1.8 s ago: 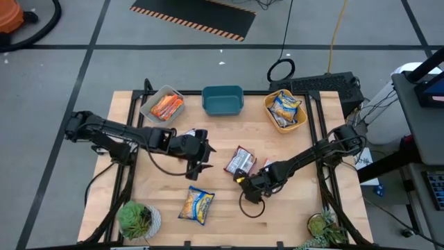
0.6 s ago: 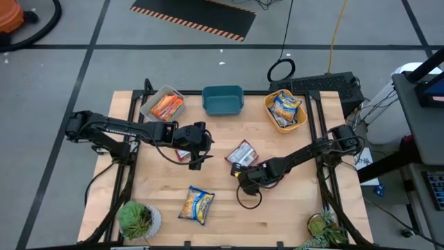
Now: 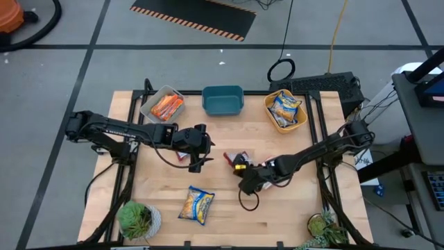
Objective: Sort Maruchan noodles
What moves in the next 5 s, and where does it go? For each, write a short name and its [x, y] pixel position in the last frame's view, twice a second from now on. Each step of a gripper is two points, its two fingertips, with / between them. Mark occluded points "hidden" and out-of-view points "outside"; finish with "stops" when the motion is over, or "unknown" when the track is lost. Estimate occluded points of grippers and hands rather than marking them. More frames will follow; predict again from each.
dark red noodle packet: [237, 159] [232, 161] [231, 161] [232, 159] [236, 159] [238, 153] [234, 124] [223, 90] [213, 84] [205, 83] [209, 82]
robot's left gripper: [214, 145]/[213, 158] [227, 156]/[225, 169] [233, 156]/[228, 171] [236, 158]/[231, 170] [236, 161]/[234, 166] [235, 153]/[234, 158] [226, 124]/[228, 129] [215, 93]/[220, 96] [207, 89]/[213, 91] [201, 75]/[205, 76] [202, 78]/[207, 79]
robot's right gripper: [234, 172]/[234, 172] [233, 171]/[233, 171] [233, 171]/[233, 171] [233, 170]/[233, 170] [231, 170]/[231, 170] [235, 160]/[233, 155] [260, 137]/[265, 129] [272, 138]/[277, 130] stops

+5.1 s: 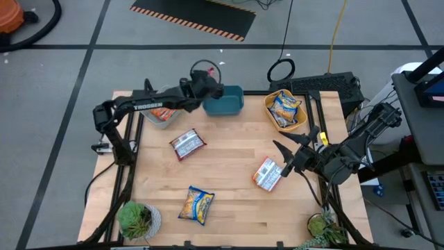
dark red noodle packet: [210, 82] hidden hidden hidden [222, 103] stops
robot's left gripper: [204, 78]/[209, 79] [207, 85]/[212, 85] [205, 88]/[211, 88] [204, 87]/[214, 86] [203, 96]/[211, 103] [197, 123]/[205, 130] [210, 142]/[216, 151] [205, 144]/[210, 152] [203, 143]/[208, 150] [199, 139]/[205, 147] [197, 140]/[200, 144]
robot's right gripper: [274, 139]/[279, 131] [274, 139]/[279, 131] [274, 140]/[279, 131] [274, 140]/[279, 131] [273, 140]/[279, 132] [273, 140]/[279, 132] [268, 148]/[273, 139] [266, 154]/[270, 145] [265, 156]/[269, 146] [261, 162]/[265, 152] [261, 162]/[265, 152]

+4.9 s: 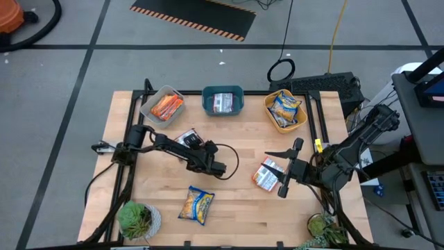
dark red noodle packet: [187, 144] [189, 144] [191, 143] [198, 142] [204, 138] [206, 147] [206, 150] [207, 144] [213, 127] [221, 108] [221, 93]
robot's left gripper: [197, 139]/[200, 144] [199, 141]/[200, 144] [203, 142]/[204, 144] [206, 139]/[206, 139] [211, 136]/[211, 136] [209, 145]/[209, 145] [201, 158]/[202, 158] [204, 144]/[204, 144] [219, 117]/[220, 118] [230, 93]/[231, 93] [220, 86]/[221, 86]
robot's right gripper: [261, 162]/[265, 152] [261, 162]/[265, 152] [262, 161]/[265, 151] [261, 160]/[265, 149] [261, 159]/[265, 149] [262, 161]/[266, 150] [262, 161]/[266, 150] [262, 161]/[266, 150] [262, 161]/[265, 151] [264, 169]/[267, 160] [267, 175]/[269, 165]

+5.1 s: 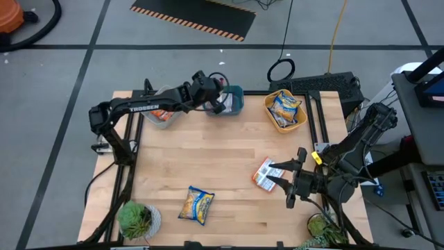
dark red noodle packet: [218, 91] [212, 89] [212, 88] [211, 90] [210, 91] [211, 92] [223, 97] [229, 102] stops
robot's left gripper: [219, 86]/[219, 87] [214, 83]/[214, 83] [214, 80]/[214, 81] [213, 80]/[216, 84] [199, 75]/[205, 77] [198, 80]/[203, 82] [218, 91]/[221, 95] [227, 114]/[229, 118] [229, 121]/[231, 126] [214, 101]/[217, 106] [226, 115]/[228, 120]

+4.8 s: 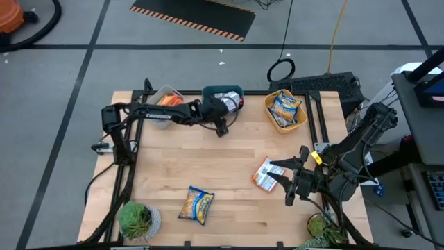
robot's left gripper: [224, 112]/[227, 118] [221, 108]/[223, 113] [211, 100]/[215, 105] [215, 134]/[217, 140] [217, 150]/[218, 157] [205, 160]/[207, 168] [202, 165]/[203, 173] stops
robot's right gripper: [267, 172]/[270, 162] [267, 172]/[270, 162] [267, 172]/[270, 162] [266, 172]/[269, 162] [244, 185]/[248, 175] [232, 194]/[233, 185] [246, 187]/[247, 180] [251, 181]/[251, 174] [251, 180]/[252, 173] [256, 177]/[257, 171] [258, 173]/[258, 173]

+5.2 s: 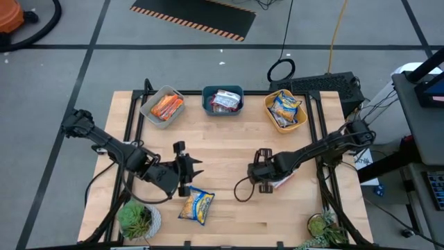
orange and white noodle packet: [277, 172] [266, 168] [251, 170] [235, 171] [227, 161] [227, 161] [227, 161] [227, 161] [226, 161] [224, 160] [221, 158]
robot's left gripper: [203, 162]/[204, 169] [208, 155]/[209, 163] [209, 150]/[210, 157] [212, 157]/[213, 165] [212, 148]/[214, 164] [209, 139]/[211, 154] [210, 133]/[213, 148] [217, 132]/[219, 148] [217, 131]/[219, 147] [215, 132]/[217, 147] [213, 132]/[215, 147]
robot's right gripper: [259, 171]/[259, 171] [245, 165]/[245, 165] [236, 167]/[236, 167] [230, 165]/[230, 165] [226, 157]/[226, 157] [235, 159]/[236, 156] [246, 169]/[247, 161] [247, 167]/[249, 159] [241, 168]/[242, 161] [239, 163]/[239, 162] [234, 152]/[234, 152]

